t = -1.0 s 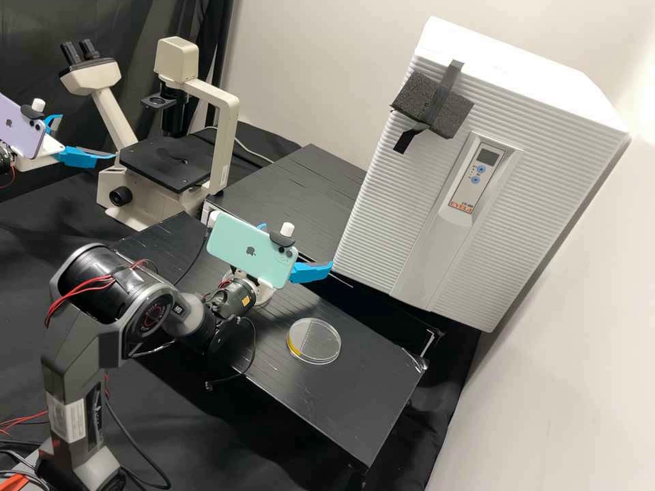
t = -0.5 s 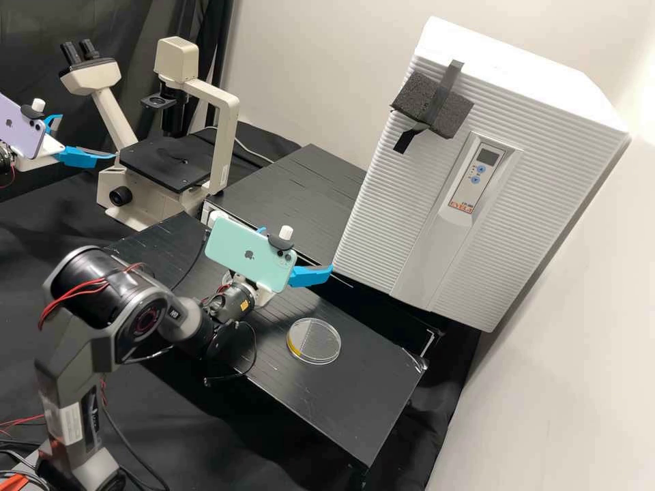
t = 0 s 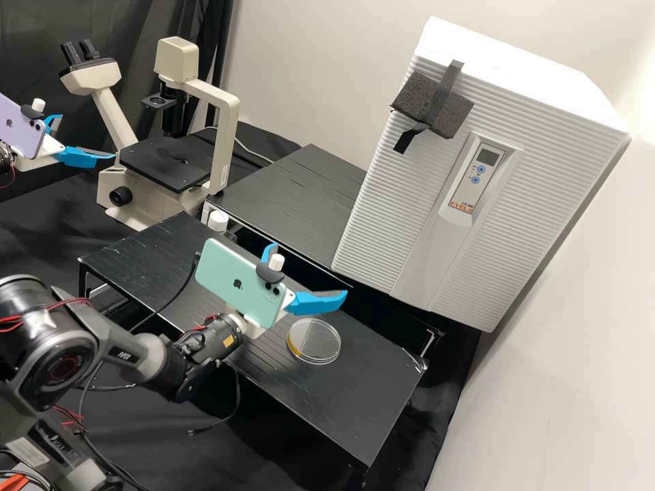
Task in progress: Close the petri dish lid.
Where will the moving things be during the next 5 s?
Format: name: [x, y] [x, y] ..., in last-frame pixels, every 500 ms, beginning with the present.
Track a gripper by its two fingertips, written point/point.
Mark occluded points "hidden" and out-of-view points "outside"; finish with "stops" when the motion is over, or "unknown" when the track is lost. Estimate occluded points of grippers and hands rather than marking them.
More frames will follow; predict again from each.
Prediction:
clear petri dish lid with yellow tape: [313, 341] [313, 341] [313, 341] [313, 341] [312, 339] [310, 333] [305, 328] [293, 315] [274, 293] [255, 272] [246, 276]
robot's right gripper: [340, 303]/[269, 252] [347, 347]/[280, 293] [335, 356]/[267, 304] [328, 349]/[283, 313] [327, 353]/[288, 319] [328, 352]/[288, 318] [325, 348]/[284, 314] [313, 316]/[270, 285] [287, 272]/[240, 246] [276, 280]/[230, 256] [267, 281]/[220, 259]

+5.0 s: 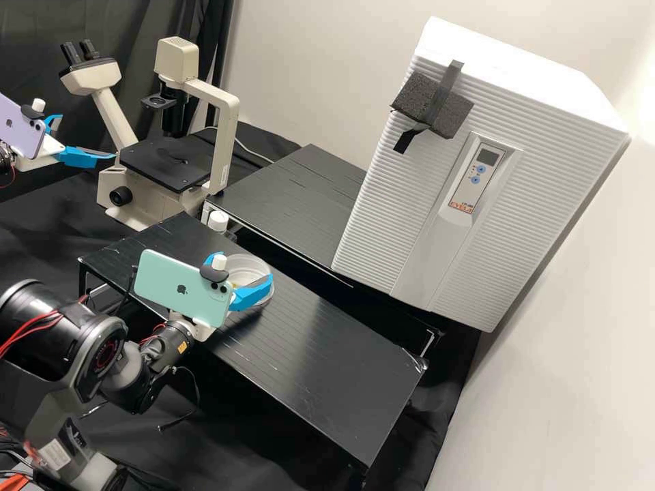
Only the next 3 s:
robot's right gripper: [267, 281]/[220, 259] [286, 300]/[215, 263] [276, 291]/[231, 268] [267, 284]/[220, 262] [276, 291]/[230, 267] [268, 286]/[222, 263] [270, 289]/[224, 266]

